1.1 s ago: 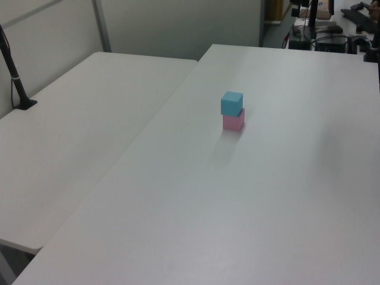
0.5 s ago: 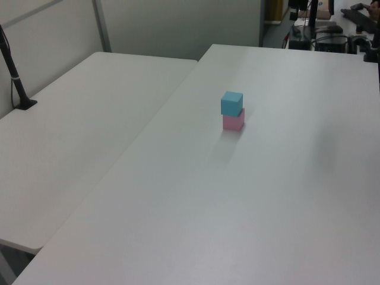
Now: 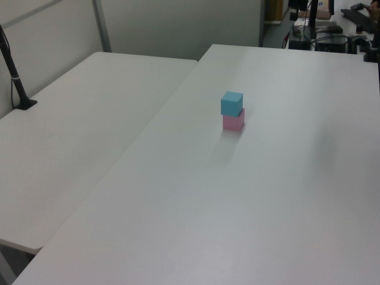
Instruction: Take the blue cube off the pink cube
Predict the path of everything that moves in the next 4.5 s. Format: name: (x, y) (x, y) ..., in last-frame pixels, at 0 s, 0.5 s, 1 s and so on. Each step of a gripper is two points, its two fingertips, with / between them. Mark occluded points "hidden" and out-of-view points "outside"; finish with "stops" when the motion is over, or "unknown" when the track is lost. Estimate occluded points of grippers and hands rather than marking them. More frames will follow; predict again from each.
blue cube: (232, 104) (232, 104) (232, 104) (232, 104) (231, 103) (231, 94) (241, 79) (243, 90) (244, 95) (244, 95)
gripper: (304, 10)/(294, 20) (289, 28)/(289, 38) (258, 67)/(250, 79) (246, 86)/(236, 98) (241, 97)/(230, 108) (235, 89)/(227, 96) (248, 71)/(242, 78) (246, 87)/(243, 94) (248, 83)/(242, 95) (251, 64)/(245, 75)

